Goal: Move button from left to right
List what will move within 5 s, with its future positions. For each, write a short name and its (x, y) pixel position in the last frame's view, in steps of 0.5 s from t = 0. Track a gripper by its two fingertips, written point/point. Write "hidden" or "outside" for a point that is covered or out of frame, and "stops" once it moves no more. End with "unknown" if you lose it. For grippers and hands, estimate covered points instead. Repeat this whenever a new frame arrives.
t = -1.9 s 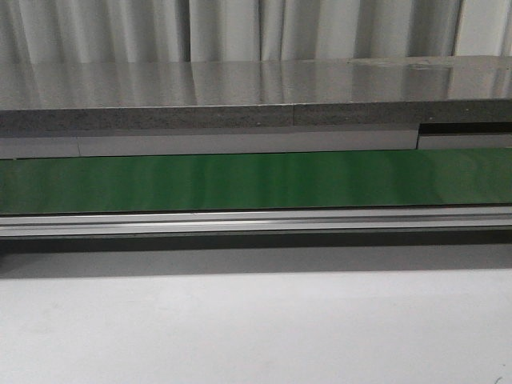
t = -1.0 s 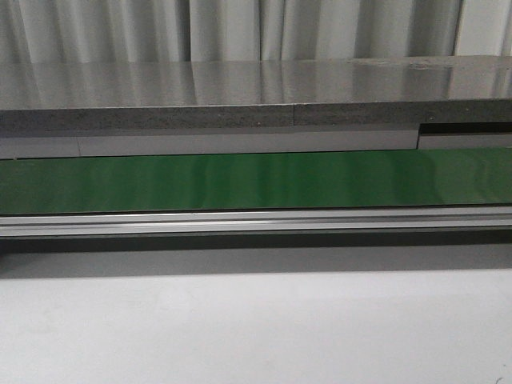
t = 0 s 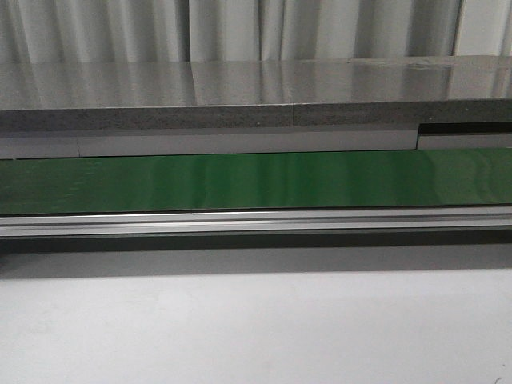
black push button with yellow cap: hidden hidden hidden (4, 165) (21, 173) (49, 175) (86, 175) (120, 174) (152, 173) (189, 172) (225, 171)

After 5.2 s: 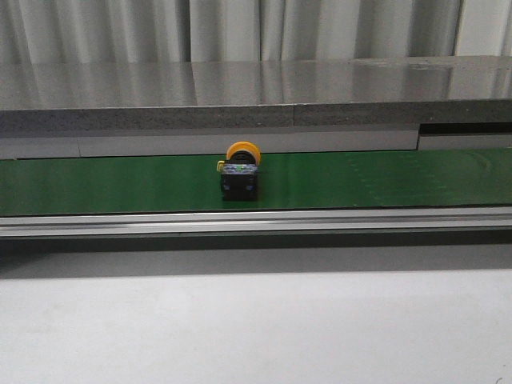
black push button with yellow cap: (240, 171) (277, 171) (313, 170) (353, 169) (394, 169) (420, 161) (426, 132) hidden hidden hidden hidden
robot's right gripper: outside outside outside (407, 106)/(469, 113) (373, 161)/(429, 162) (386, 186)/(420, 183) (410, 122)/(442, 115) outside outside outside outside

